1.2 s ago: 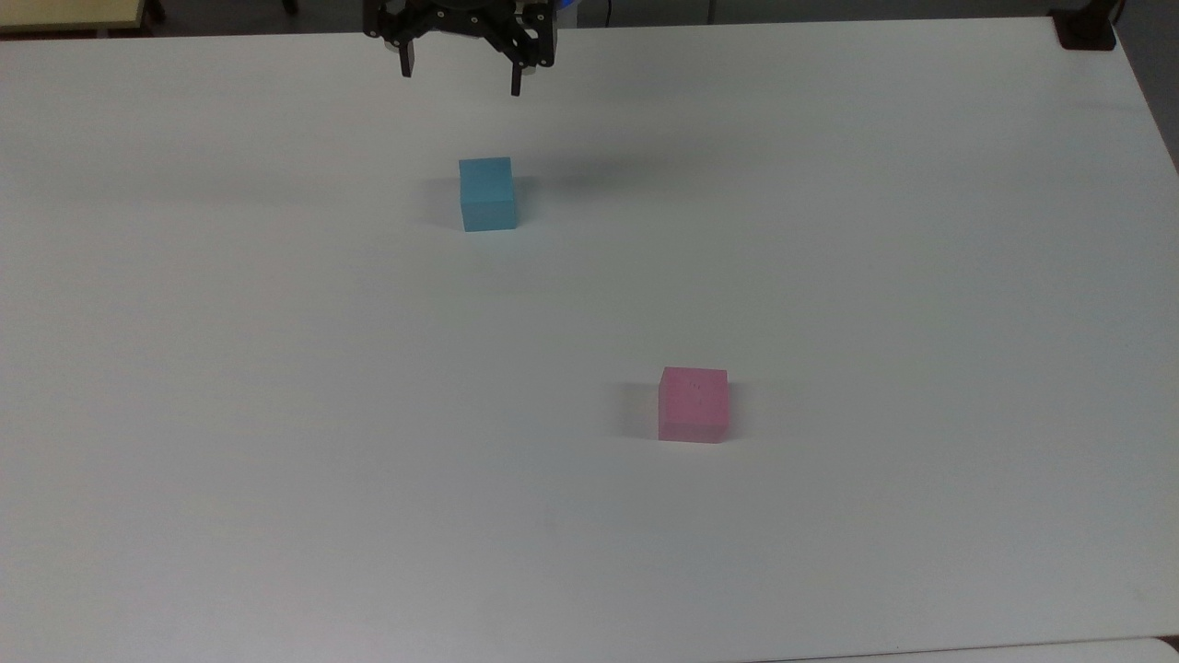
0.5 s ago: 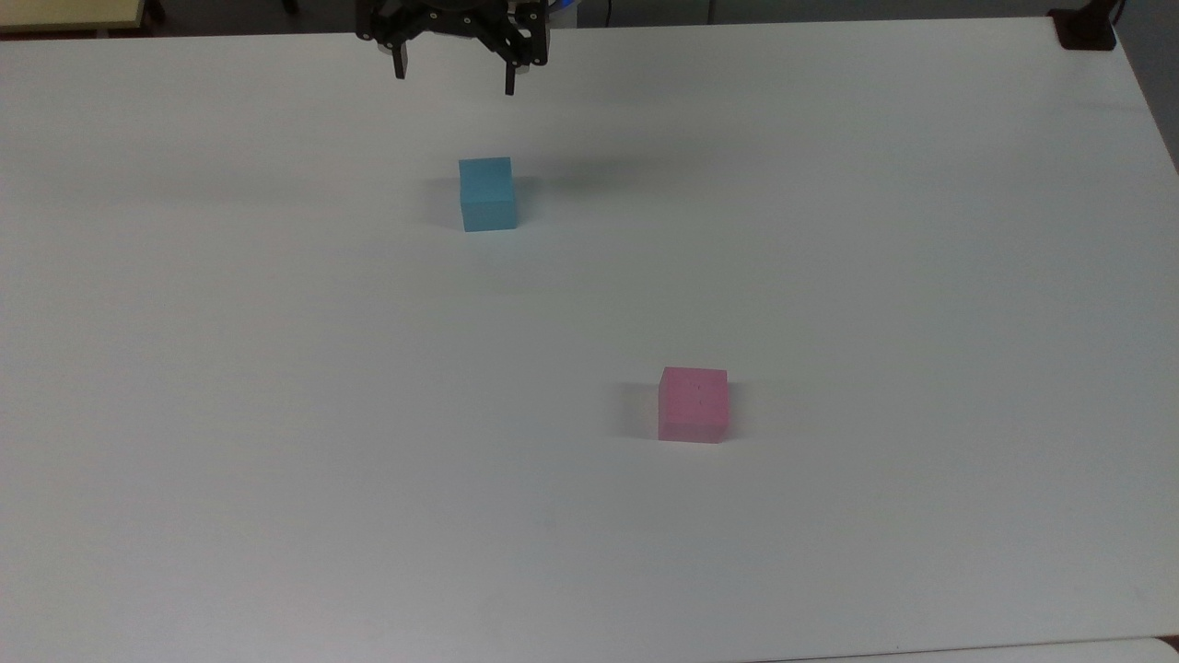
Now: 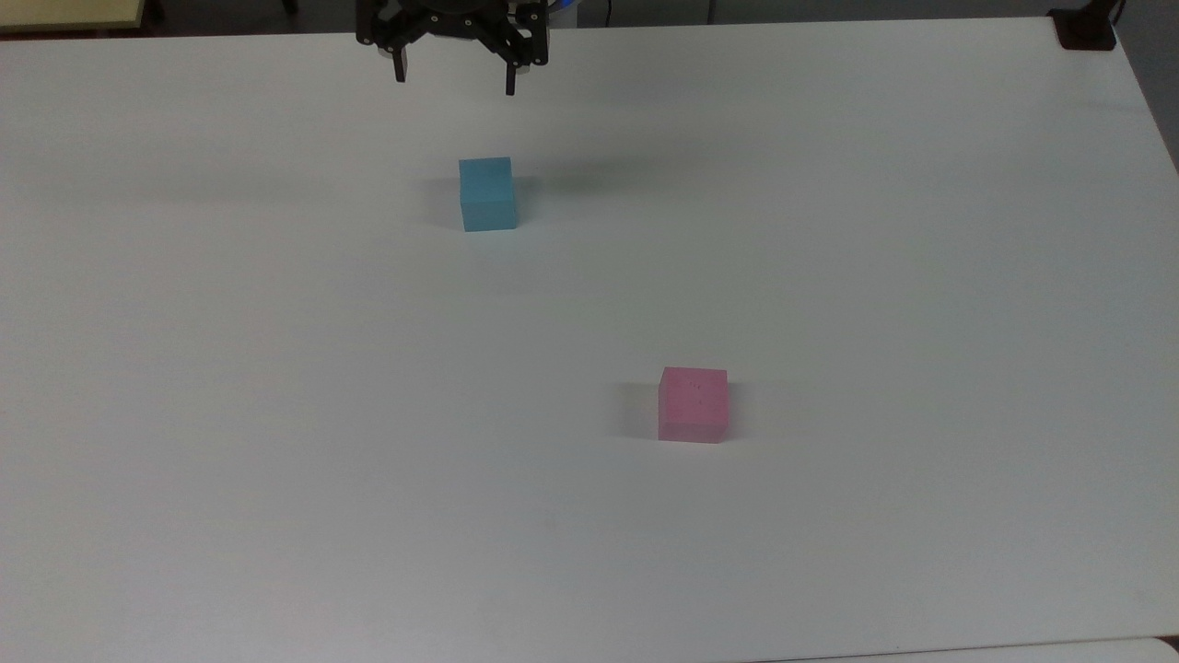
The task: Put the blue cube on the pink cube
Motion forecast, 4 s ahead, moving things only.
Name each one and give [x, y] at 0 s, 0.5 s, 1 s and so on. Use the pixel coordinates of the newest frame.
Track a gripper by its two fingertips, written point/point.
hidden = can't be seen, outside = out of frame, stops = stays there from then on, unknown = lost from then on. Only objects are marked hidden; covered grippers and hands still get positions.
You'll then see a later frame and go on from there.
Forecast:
blue cube: [488, 193] [488, 193] [488, 193] [485, 202] [509, 211] [610, 269] [683, 348] [697, 368] [709, 377]
robot gripper: [400, 81]/[510, 94] [432, 124]/[531, 126] [444, 179]/[523, 175] [451, 196]/[512, 190] [481, 197]/[537, 192] [576, 254]/[639, 246] [649, 334]/[713, 326] [662, 355]/[729, 349] [651, 356]/[747, 352]

